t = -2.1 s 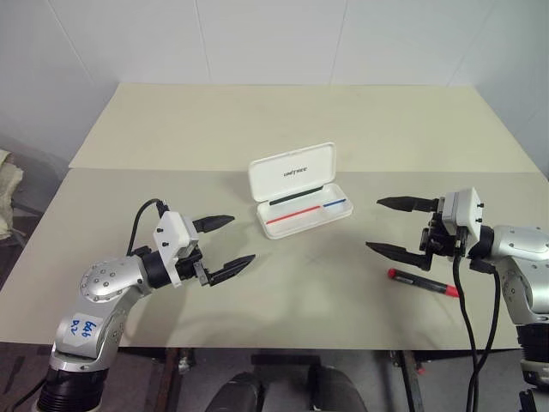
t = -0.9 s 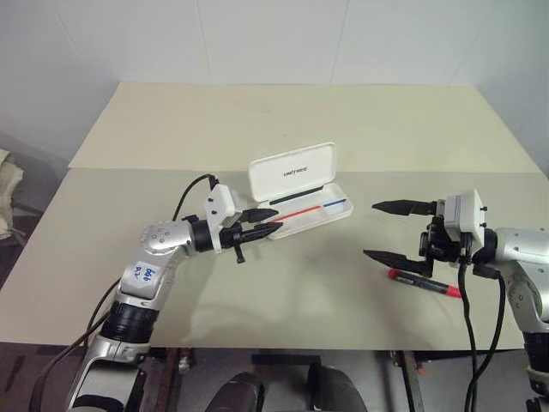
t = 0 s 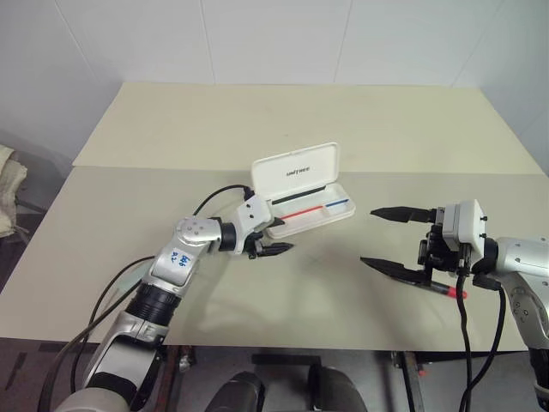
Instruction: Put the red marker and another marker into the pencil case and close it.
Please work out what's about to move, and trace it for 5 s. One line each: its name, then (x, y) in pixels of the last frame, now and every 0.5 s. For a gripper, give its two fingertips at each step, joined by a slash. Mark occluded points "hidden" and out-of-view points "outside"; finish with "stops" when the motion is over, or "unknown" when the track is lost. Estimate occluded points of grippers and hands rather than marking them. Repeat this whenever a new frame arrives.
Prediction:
white pencil case: (302, 191) (301, 190) (315, 212) (325, 235) (324, 234) (323, 233) (323, 232) (319, 232) (317, 232) (311, 232) (309, 233)
red and black marker: (425, 283) (425, 283) (425, 283) (425, 283) (425, 283) (425, 283) (425, 283) (422, 282) (418, 283) (417, 268) (366, 248)
green-capped highlighter: (148, 270) (148, 270) (148, 270) (148, 270) (148, 270) (148, 270) (148, 270) (147, 271) (146, 273) (139, 278) (134, 282)
left gripper: (285, 222)/(294, 245) (290, 228)/(296, 243) (294, 250)/(297, 256) (296, 272)/(297, 277) (299, 267)/(301, 291) (301, 262)/(305, 301) (292, 252)/(296, 296) (251, 229)/(255, 277) (239, 233)/(241, 282) (232, 234)/(234, 282) (223, 241)/(226, 288)
right gripper: (370, 213)/(359, 258) (371, 209)/(360, 256) (371, 205)/(361, 253) (371, 203)/(361, 251) (370, 205)/(361, 252) (372, 208)/(363, 254) (391, 224)/(382, 266) (423, 250)/(415, 283) (417, 270)/(413, 288) (415, 262)/(411, 273) (363, 241)/(360, 254)

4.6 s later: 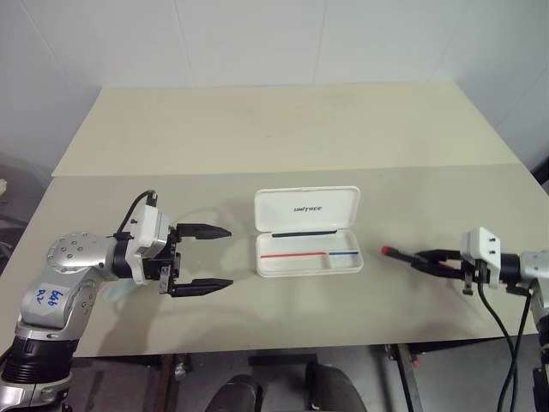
red and black marker: (418, 260) (353, 245) (312, 237) (306, 242) (306, 246) (306, 246) stops
green-capped highlighter: (136, 280) (133, 282) (132, 283) (132, 283) (132, 283) (132, 283) (132, 283) (149, 278) (191, 264) (234, 250) (273, 250)
left gripper: (232, 233)/(233, 282) (221, 243)/(224, 290) (215, 248)/(219, 294) (215, 246)/(221, 291) (191, 246)/(205, 287) (135, 258)/(161, 292) (115, 272)/(139, 302) (143, 270)/(161, 297) (187, 256)/(199, 279) (230, 242)/(236, 261) (269, 242)/(273, 261)
right gripper: (414, 254)/(410, 265) (351, 238)/(348, 251) (309, 230)/(307, 243) (300, 224)/(300, 248) (311, 199)/(314, 244) (338, 182)/(337, 231) (333, 186)/(333, 236) (335, 194)/(338, 244) (348, 205)/(350, 254) (360, 216)/(362, 263) (376, 224)/(374, 271)

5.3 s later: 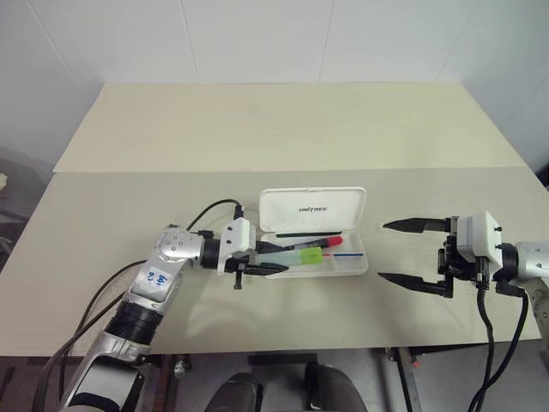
green-capped highlighter: (289, 258) (301, 255) (297, 264) stops
small wrapped eraser: (171, 233) (171, 233) (171, 233) (171, 233) hidden hidden (171, 233) (171, 233) (176, 224) (205, 214) (269, 218)
left gripper: (285, 249)/(289, 268) (297, 246)/(300, 264) (293, 250)/(295, 278) (287, 245)/(292, 285) (226, 223)/(250, 253) (179, 229)/(210, 246) (157, 228)/(191, 237) (164, 223)/(191, 230) (178, 214)/(188, 216) (210, 204)/(217, 208) (279, 211)/(284, 219)
right gripper: (383, 226)/(377, 274) (383, 223)/(375, 270) (383, 222)/(375, 270) (377, 221)/(370, 269) (360, 220)/(355, 267) (352, 218)/(349, 264) (347, 217)/(346, 264) (344, 215)/(346, 268) (355, 214)/(354, 264) (381, 221)/(375, 265) (413, 239)/(405, 278)

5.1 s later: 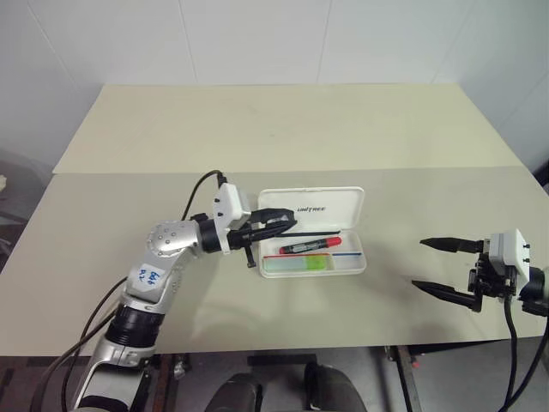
small wrapped eraser: (281, 219) (306, 234) (330, 248) (348, 260) stops
left gripper: (293, 212)/(298, 221) (319, 227)/(322, 239) (343, 241)/(346, 255) (361, 246)/(366, 267) (352, 225)/(361, 261) (329, 233)/(334, 253) (340, 247)/(342, 252) (346, 253)/(348, 257) (347, 248)/(350, 254) (337, 240)/(342, 253) (288, 223)/(299, 253)
right gripper: (419, 242)/(411, 281) (426, 247)/(415, 287) (431, 250)/(418, 291) (434, 253)/(419, 294) (427, 249)/(412, 292) (419, 244)/(405, 285) (421, 244)/(407, 285) (422, 250)/(409, 291) (418, 243)/(404, 285) (413, 239)/(400, 280) (402, 237)/(391, 277)

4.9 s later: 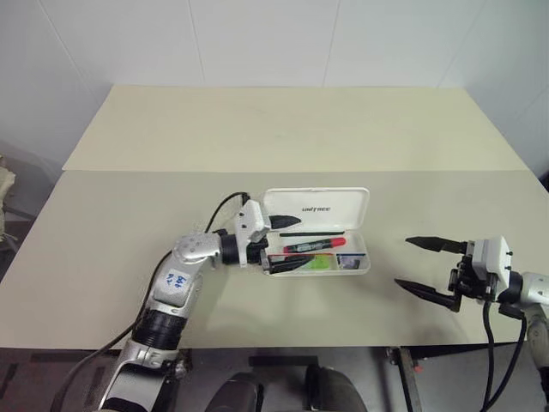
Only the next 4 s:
white pencil case: (317, 233) (314, 233) (314, 236) (314, 244) (315, 252) stops
left gripper: (301, 221)/(315, 257) (235, 234)/(238, 239) (235, 214)/(237, 217) (268, 209)/(270, 213) (297, 242)/(299, 246) (304, 262)/(306, 265) (288, 248)/(292, 260) (247, 223)/(257, 254) (226, 221)/(240, 262)
right gripper: (405, 239)/(394, 279) (390, 227)/(381, 270) (377, 203)/(369, 249) (374, 204)/(367, 250) (387, 199)/(377, 243) (391, 205)/(379, 249) (389, 208)/(378, 251) (392, 210)/(381, 250) (399, 209)/(387, 250)

